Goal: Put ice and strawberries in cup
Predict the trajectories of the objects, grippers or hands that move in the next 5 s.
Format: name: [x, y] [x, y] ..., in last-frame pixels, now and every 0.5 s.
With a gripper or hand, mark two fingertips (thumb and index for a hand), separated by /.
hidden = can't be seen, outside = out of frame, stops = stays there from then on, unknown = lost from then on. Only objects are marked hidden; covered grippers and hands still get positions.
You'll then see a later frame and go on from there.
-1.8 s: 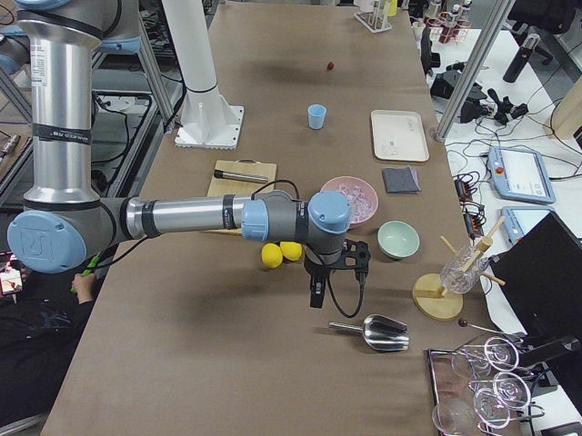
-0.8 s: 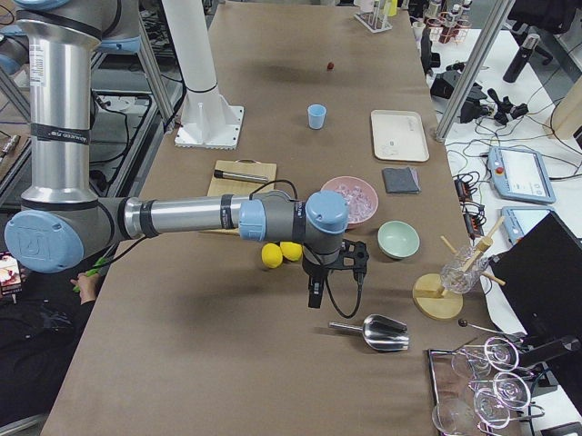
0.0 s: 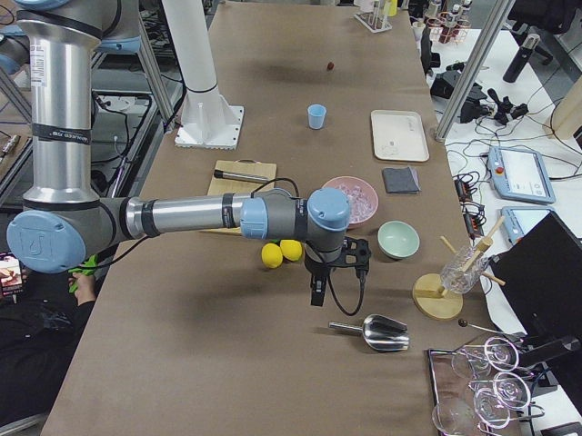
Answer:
black robot gripper: [316, 306]/[317, 302] [317, 305]/[318, 301] [318, 305]/[319, 300] [319, 304]/[320, 300] [320, 303]/[321, 299] [325, 277]/[326, 273] [330, 245]/[331, 241] [336, 212]/[337, 209] [337, 193]/[339, 190] [342, 192]/[344, 189] [348, 198]/[351, 194]
person's hand: [75, 274]/[92, 273] [80, 274]/[94, 273] [82, 274]/[95, 273] stops

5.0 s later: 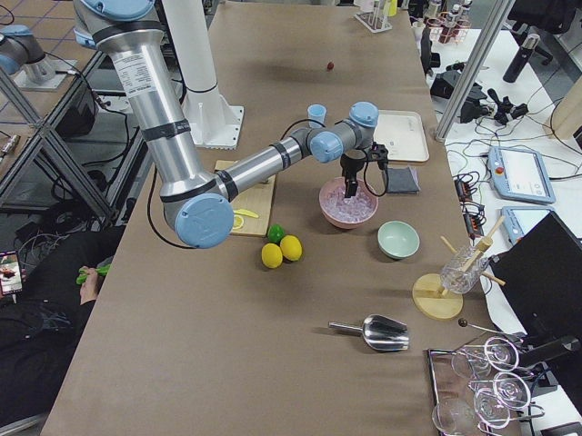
clear ice cube: [346, 204] [346, 204] [346, 204] [346, 204] [346, 204] [348, 193] [351, 178] [354, 164] [343, 146] [329, 127] [314, 108]
black robot gripper: [348, 198]/[351, 194] [345, 205]/[349, 201] [344, 206]/[349, 202] [344, 206]/[349, 203] [344, 206]/[348, 203] [346, 194]/[351, 192] [350, 180]/[354, 177] [353, 165]/[357, 163] [342, 147]/[346, 145] [327, 127]/[331, 126] [312, 108]/[316, 107]

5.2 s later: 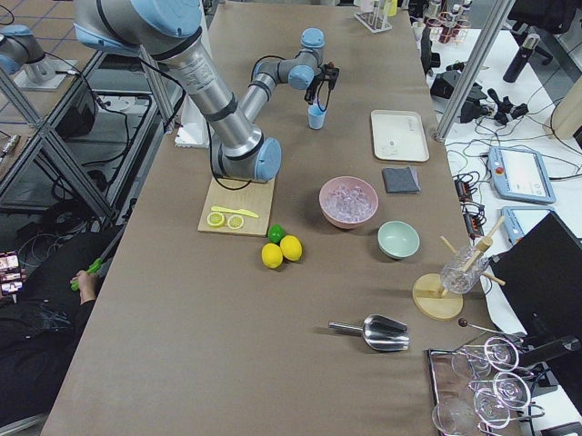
black robot gripper: [307, 102]/[311, 102] [308, 104]/[312, 104] [310, 105]/[313, 105] [319, 121]/[322, 120] [338, 151]/[340, 149] [356, 181]/[358, 177] [364, 196]/[365, 191] [367, 205]/[367, 200] [370, 213]/[369, 207] stops

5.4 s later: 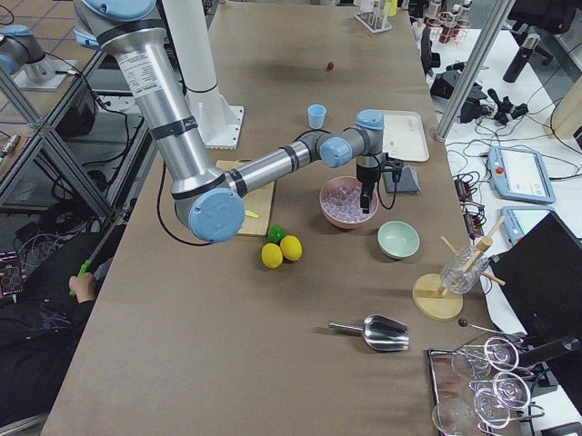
black robot gripper: [366, 213]/[366, 208] [364, 215]/[363, 210] [364, 215]/[362, 209] [365, 214]/[362, 208] [368, 210]/[363, 203] [364, 208]/[361, 202] [360, 207]/[358, 201] [357, 205]/[356, 200] [360, 206]/[361, 201] [361, 210]/[362, 205] [362, 214]/[362, 208]

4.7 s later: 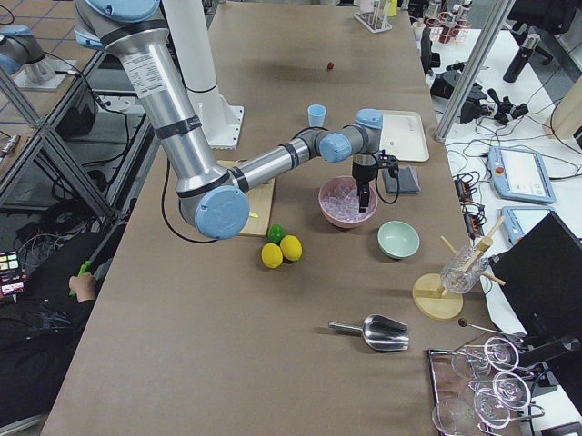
clear ice cube: [361, 213] [361, 213] [361, 213] [361, 213] [360, 213] [360, 204] [359, 194] [355, 174] [342, 135] [328, 113] [320, 104]
black robot gripper: [362, 213]/[363, 207] [362, 214]/[362, 209] [361, 216]/[361, 210] [360, 217]/[361, 211] [359, 215]/[361, 211] [359, 206]/[361, 202] [359, 195]/[361, 192] [354, 174]/[357, 171] [340, 134]/[345, 133] [327, 112]/[331, 111] [318, 102]/[322, 102]

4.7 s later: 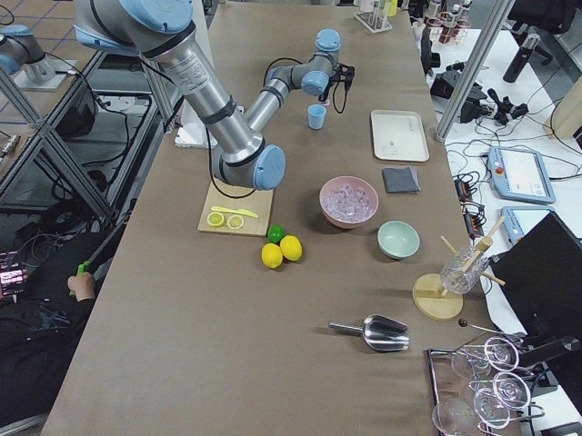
black robot gripper: [320, 101]/[325, 101] [316, 103]/[320, 103] [316, 109]/[321, 109] [327, 121]/[332, 121] [339, 136]/[343, 135] [353, 171]/[351, 163] [364, 201]/[357, 187] [358, 205]/[352, 191] [355, 209]/[349, 195] [353, 212]/[347, 200] [351, 214]/[346, 203]

